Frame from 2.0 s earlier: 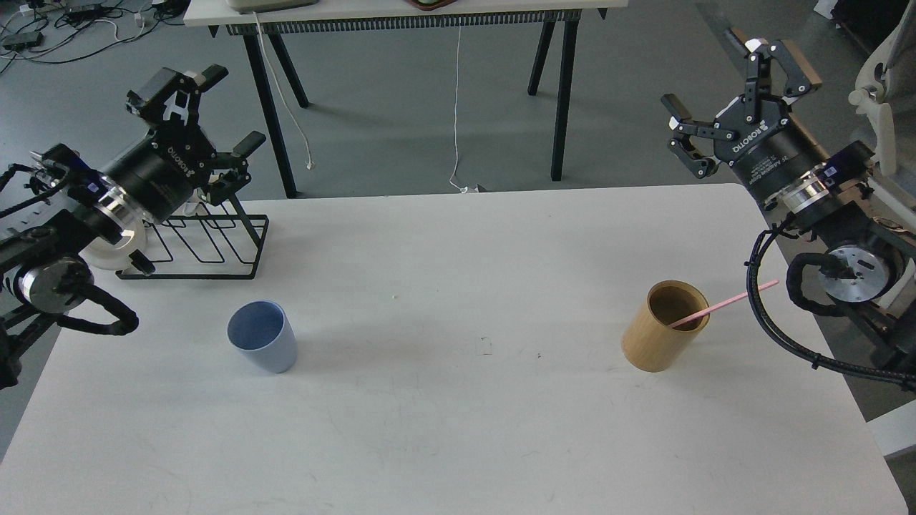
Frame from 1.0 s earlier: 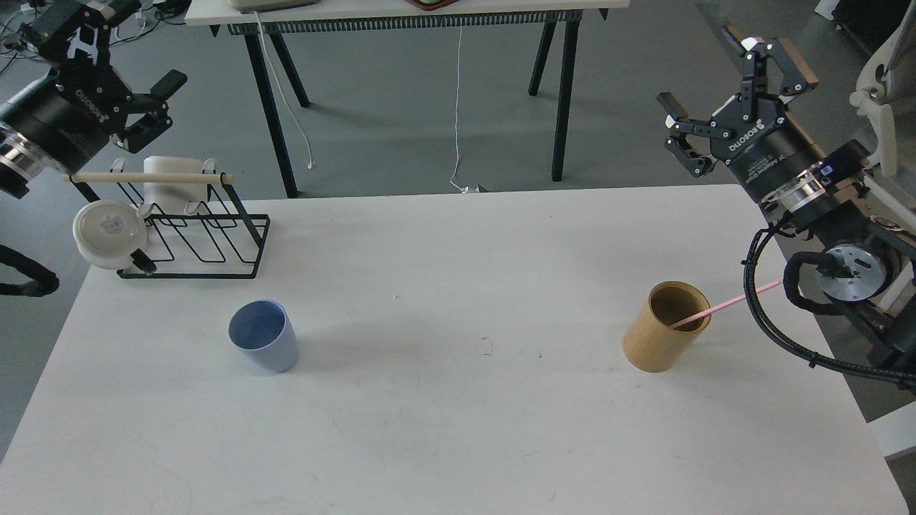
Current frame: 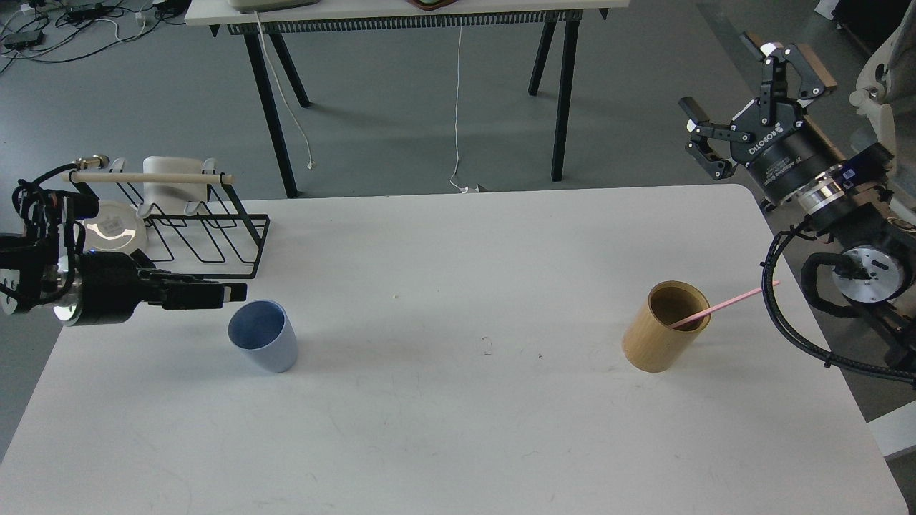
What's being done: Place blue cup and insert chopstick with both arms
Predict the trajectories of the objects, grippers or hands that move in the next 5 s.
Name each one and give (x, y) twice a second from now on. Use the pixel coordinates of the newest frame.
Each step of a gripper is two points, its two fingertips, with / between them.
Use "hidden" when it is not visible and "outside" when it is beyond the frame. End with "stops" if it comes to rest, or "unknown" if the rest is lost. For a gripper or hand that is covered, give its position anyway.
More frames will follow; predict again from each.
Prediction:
blue cup: (263, 336) (263, 336) (260, 332) (256, 327) (256, 317) (363, 251) (464, 295) (459, 335) (455, 334) (449, 331) (444, 329)
robot's left gripper: (242, 291)/(200, 286) (260, 313)/(218, 304) (254, 321)/(222, 313) (230, 310)/(228, 310) (233, 298)/(233, 298) (355, 226)/(354, 226) (454, 264)/(453, 264) (449, 309)/(448, 308) (424, 293)/(423, 292) (431, 296)/(426, 288) (445, 291)/(421, 260)
robot's right gripper: (738, 41)/(683, 101) (750, 40)/(695, 100) (751, 41)/(695, 101) (753, 49)/(697, 108) (758, 48)/(703, 107) (825, 31)/(761, 88) (869, 22)/(802, 79) (859, 27)/(795, 83) (859, 27)/(794, 83) (858, 29)/(794, 85) (848, 31)/(785, 87)

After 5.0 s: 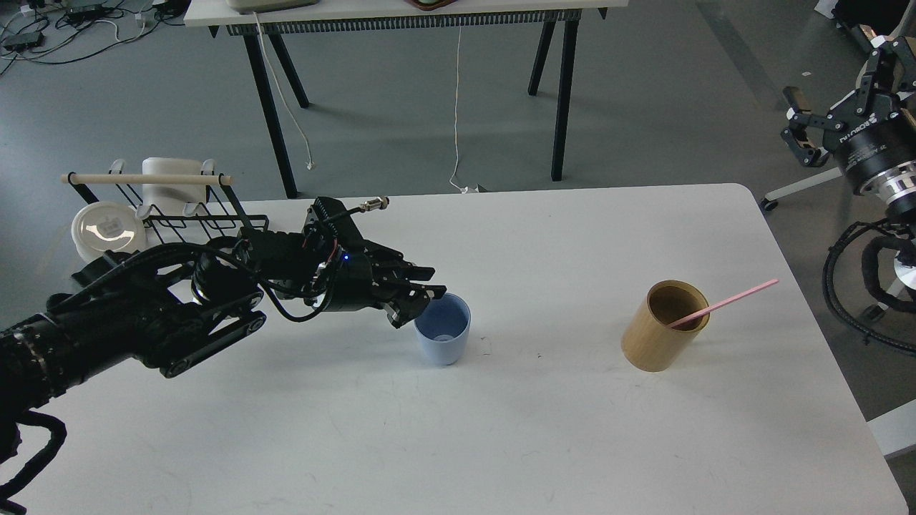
pink chopstick: (708, 310) (708, 310) (708, 310) (708, 310) (708, 310) (708, 310) (707, 310) (707, 306) (706, 290) (710, 281) (717, 249)
robot's left gripper: (445, 287)/(421, 256) (455, 124)/(436, 149) outside/(343, 63) (305, 2)/(336, 66) (300, 23)/(330, 85) (299, 36)/(329, 98) (299, 41)/(329, 102) (299, 50)/(329, 110) (298, 57)/(327, 117) (299, 63)/(327, 121) (298, 70)/(327, 128)
robot's right gripper: (846, 29)/(784, 86) (795, 8)/(767, 71) (813, 154)/(843, 174) (793, 251)/(838, 245) (734, 288)/(768, 280) (737, 287)/(753, 284) (746, 282)/(747, 281) (748, 274)/(748, 274) (745, 255)/(745, 255) (752, 242)/(752, 242) (778, 210)/(778, 210)

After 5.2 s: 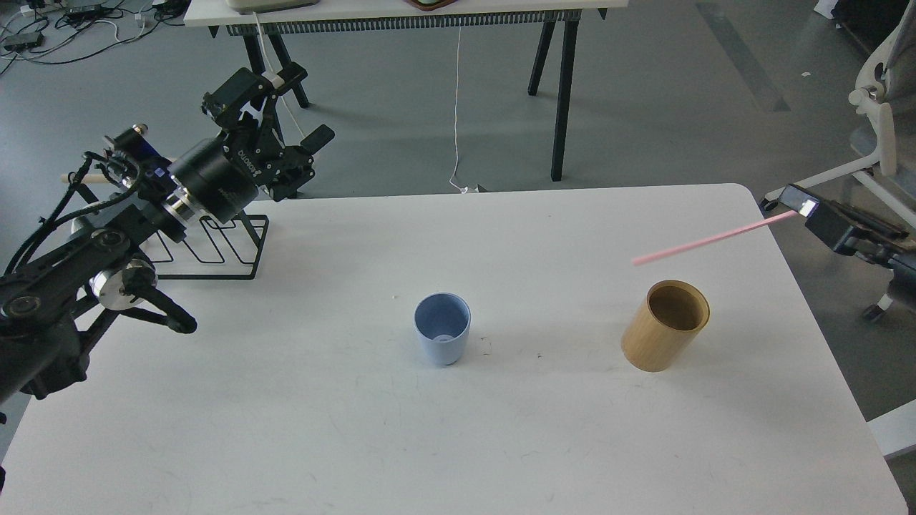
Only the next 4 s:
pink chopstick: (720, 236) (632, 192) (504, 234) (479, 268) (477, 289) (472, 309) stops
robot's left gripper: (298, 73)/(326, 131) (275, 90)/(301, 146) (269, 97)/(296, 152) (266, 100)/(293, 155) (266, 99)/(294, 154) (264, 105)/(292, 160) (261, 106)/(289, 161) (238, 92)/(271, 147) (208, 69)/(252, 127)
robot's right gripper: (784, 192)/(784, 192) (684, 120)/(684, 120) (523, 189)/(523, 189) (505, 210)/(505, 210) (499, 221)/(503, 220) (464, 235)/(491, 222) (478, 129)/(506, 141) (673, 2)/(630, 66) (683, 26)/(634, 85)

